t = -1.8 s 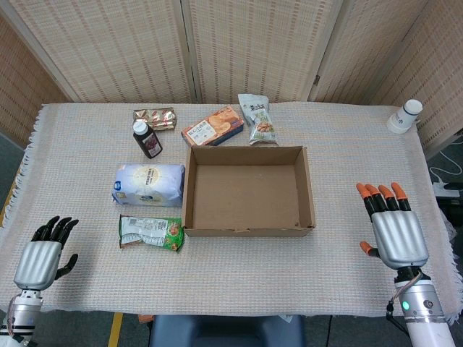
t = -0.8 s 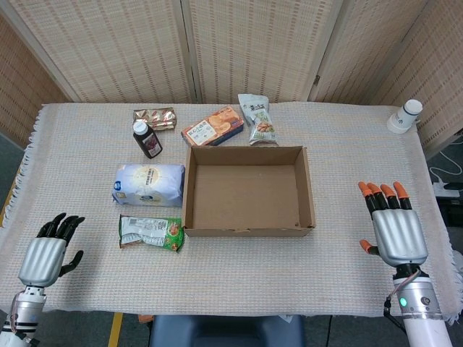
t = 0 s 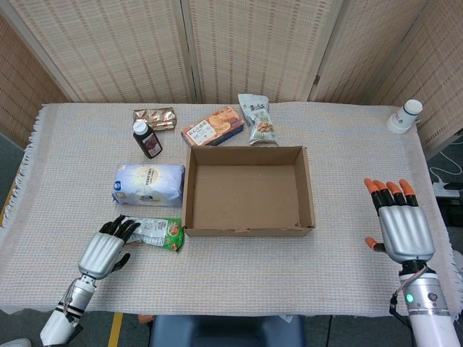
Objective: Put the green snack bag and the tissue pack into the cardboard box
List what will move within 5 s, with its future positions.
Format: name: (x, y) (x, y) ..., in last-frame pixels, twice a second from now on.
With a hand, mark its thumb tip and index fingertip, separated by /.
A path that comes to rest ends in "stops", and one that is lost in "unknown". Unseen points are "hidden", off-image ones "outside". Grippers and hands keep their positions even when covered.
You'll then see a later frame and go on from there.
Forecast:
green snack bag: (151, 233) (151, 233) (151, 233) (152, 231) (151, 229) (146, 228) (135, 213) (135, 200) (176, 192) (216, 183) (231, 183)
left robot hand: (129, 254)/(140, 223) (138, 249)/(150, 218) (143, 246)/(156, 215) (143, 243)/(154, 218) (143, 241)/(148, 223) (135, 240)/(140, 220) (122, 226)/(128, 204) (120, 214)/(126, 190) (161, 204)/(169, 181) (202, 193)/(211, 171) (217, 193)/(227, 170)
right robot hand: (366, 239)/(365, 179) (368, 237)/(369, 178) (370, 236)/(371, 176) (371, 235)/(373, 175) (372, 234)/(373, 175) (372, 234)/(373, 175) (371, 235)/(372, 175) (371, 235)/(371, 175) (373, 232)/(375, 172) (379, 229)/(384, 167) (379, 229)/(383, 167)

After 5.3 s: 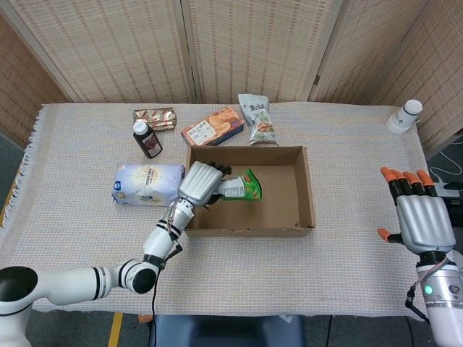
green snack bag: (232, 188) (229, 204) stops
pale blue tissue pack: (148, 184) (148, 184) (148, 184) (148, 184) (148, 184) (148, 186) (145, 186) (142, 176) (158, 166) (189, 163) (225, 173)
left robot hand: (221, 195)/(231, 171) (203, 191)/(218, 149) (166, 190)/(181, 148) (138, 198)/(155, 159) (137, 199)/(153, 162) (137, 200)/(150, 168) (133, 199)/(144, 169) (127, 190)/(139, 157) (140, 182)/(154, 147) (170, 177)/(185, 142) (204, 186)/(222, 151)
right robot hand: (378, 230)/(382, 168) (377, 231)/(380, 170) (374, 233)/(376, 172) (373, 233)/(374, 174) (374, 231)/(376, 172) (374, 231)/(377, 171) (374, 231)/(376, 172) (373, 231)/(375, 171) (375, 230)/(378, 168) (382, 229)/(385, 166) (386, 228)/(392, 164)

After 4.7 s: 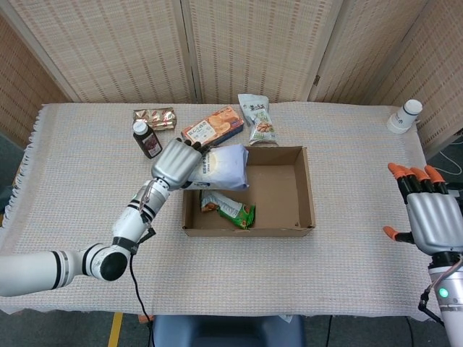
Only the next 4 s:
pale blue tissue pack: (213, 168) (236, 176) (255, 182) stops
left robot hand: (191, 182)/(209, 147) (216, 189)/(233, 155) (235, 193)/(252, 159) (225, 187)/(246, 145) (168, 197)/(183, 152) (99, 222)/(105, 177) (66, 253)/(70, 211) (65, 261)/(70, 218) (69, 260)/(74, 218)
right robot hand: (384, 228)/(389, 164) (388, 228)/(394, 164) (391, 228)/(397, 164) (387, 230)/(391, 167) (384, 232)/(388, 168) (381, 234)/(382, 171) (373, 238)/(371, 177) (366, 240)/(364, 181) (363, 241)/(362, 181)

